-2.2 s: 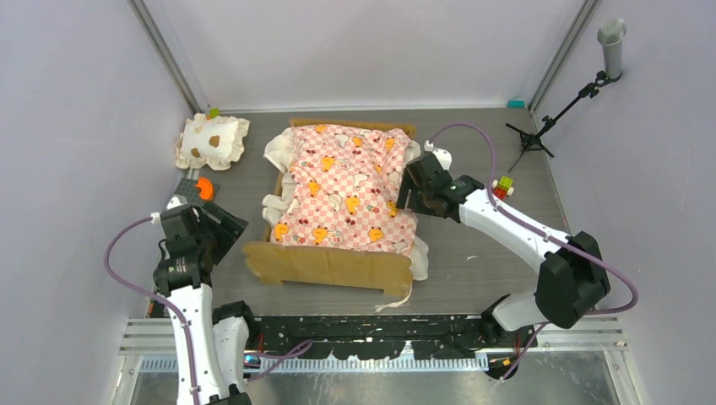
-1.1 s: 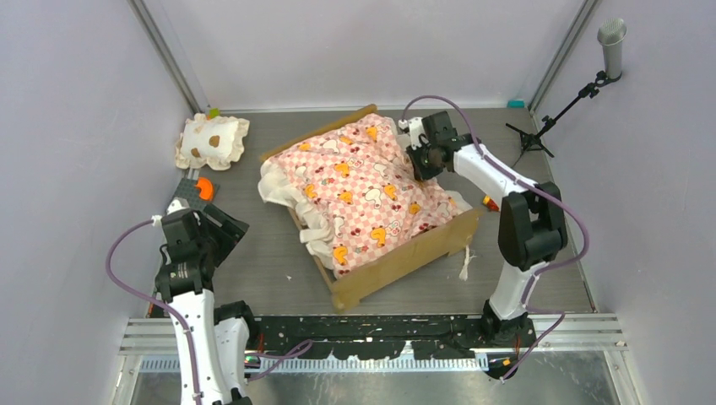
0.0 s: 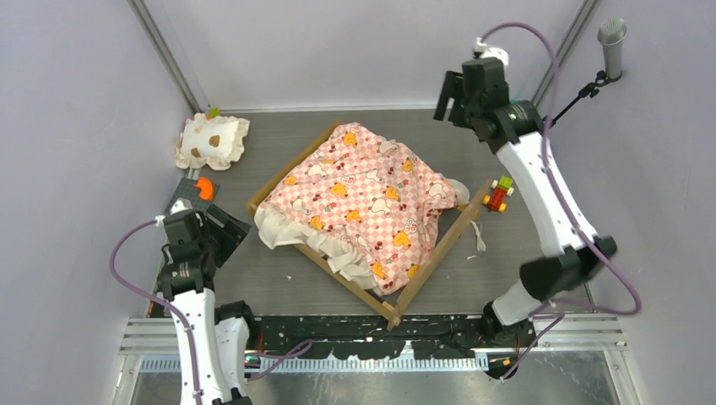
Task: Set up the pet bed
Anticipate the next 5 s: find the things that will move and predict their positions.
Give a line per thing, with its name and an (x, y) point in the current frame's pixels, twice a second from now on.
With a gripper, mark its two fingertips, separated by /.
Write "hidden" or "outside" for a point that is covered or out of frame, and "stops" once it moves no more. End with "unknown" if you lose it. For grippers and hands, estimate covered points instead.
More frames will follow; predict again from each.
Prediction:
wooden pet bed frame: (368, 217) (368, 217) (368, 217) (358, 208) (360, 181) (364, 173) (371, 179) stops
pink checkered ruffled cushion: (358, 206) (358, 206) (358, 206) (349, 198) (354, 170) (356, 166) (364, 174) stops
robot's left gripper: (234, 245)/(249, 226) (235, 245)/(250, 226) (237, 244)/(251, 225) (237, 245)/(252, 226) (238, 245)/(253, 226) (243, 240)/(258, 223) (245, 230)/(260, 214) (270, 168)/(287, 157) (301, 124)/(317, 117) (309, 136)/(328, 133) (301, 129)/(324, 126)
robot's right gripper: (441, 110)/(472, 116) (480, 165)/(507, 189) (449, 206)/(466, 217) (458, 189)/(459, 190) (455, 136)/(457, 137) (455, 125)/(457, 124) (460, 102)/(489, 99) (404, 99)/(429, 98) (421, 120)/(442, 122) (414, 135)/(436, 137) (425, 141)/(432, 142)

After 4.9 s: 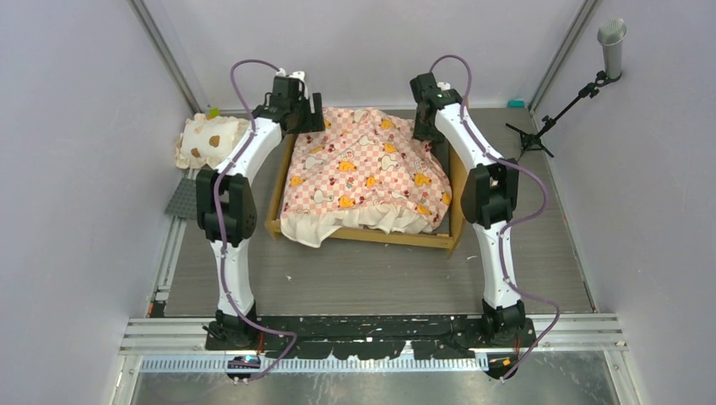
robot's left gripper: (301, 129)/(324, 126) (311, 139)/(319, 138) (318, 145)/(319, 145) (315, 146)/(316, 145) (312, 149)/(327, 149) (308, 133)/(340, 133) (237, 194)/(274, 183) (200, 234)/(238, 216) (207, 236)/(245, 221) (259, 219)/(290, 211) (278, 199)/(304, 195)
robot's right gripper: (423, 141)/(434, 142) (430, 143)/(430, 143) (440, 139)/(440, 139) (450, 138)/(455, 138) (446, 125)/(459, 125) (420, 132)/(443, 132) (327, 196)/(347, 181) (291, 215)/(307, 198) (306, 202)/(306, 202) (316, 179)/(316, 179) (324, 167)/(324, 167)

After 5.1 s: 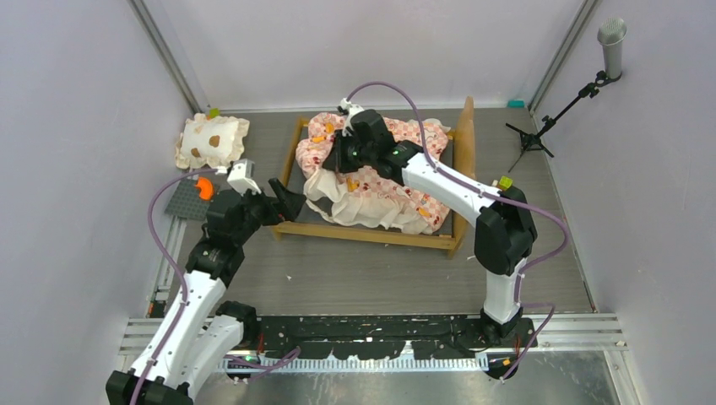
robot's left gripper: (279, 199)/(304, 195) (305, 195)/(323, 197) (311, 193)/(321, 194) (308, 185)/(310, 185) (304, 195)/(305, 195) (304, 239)/(315, 241) (309, 203)/(318, 204) (319, 196)/(324, 196) (327, 206)/(333, 207) (323, 208)/(334, 210) (330, 214)/(336, 215)

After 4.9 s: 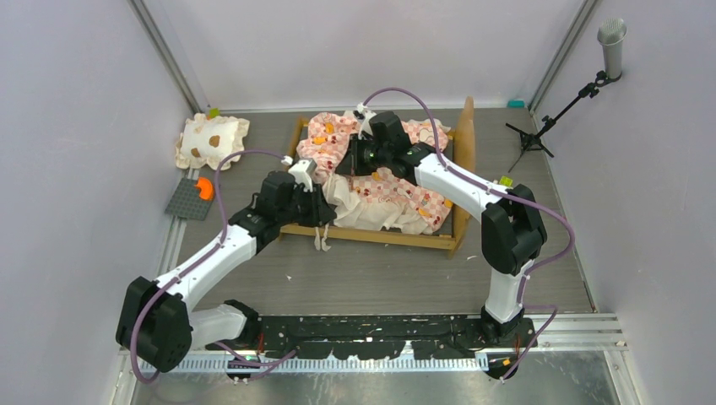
robot's left gripper: (329, 214)/(336, 215) (330, 219)/(332, 219) (319, 205)/(320, 206) (302, 197)/(304, 198) (304, 183)/(305, 183) (307, 186)/(308, 187) (309, 194)/(310, 194) (309, 206)/(310, 207) (300, 206)/(301, 207) (299, 211)/(300, 212) (300, 205)/(301, 206)
robot's right gripper: (338, 171)/(338, 171) (339, 172)/(339, 172) (338, 175)/(338, 175) (337, 178)/(337, 178) (335, 181)/(335, 181) (336, 184)/(336, 184) stops

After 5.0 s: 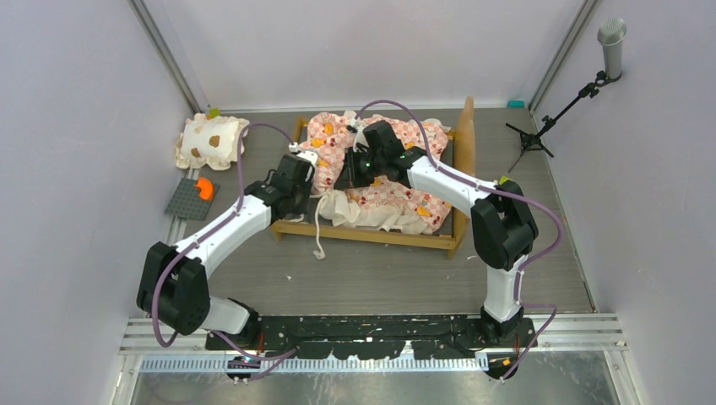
robot's left gripper: (299, 204)/(301, 205) (304, 206)/(305, 206) (305, 214)/(311, 215) (303, 209)/(318, 214) (305, 209)/(317, 212) (306, 212)/(317, 217) (306, 214)/(310, 226) (303, 218)/(304, 228) (305, 223)/(306, 233) (313, 232)/(313, 241) (315, 238)/(315, 248)

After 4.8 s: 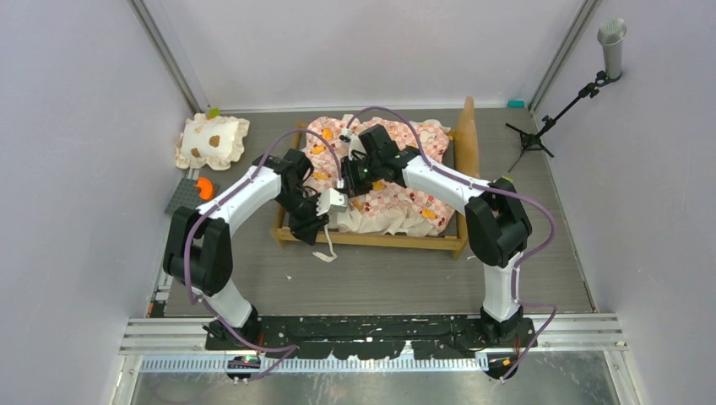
robot's left gripper: (316, 236)/(315, 245) (315, 243)/(315, 253) (312, 240)/(313, 256) (311, 235)/(311, 253) (313, 243)/(313, 258) (314, 248)/(313, 262) (312, 237)/(311, 255) (309, 243)/(308, 260) (313, 250)/(312, 264) (309, 232)/(310, 251) (285, 207)/(312, 230)

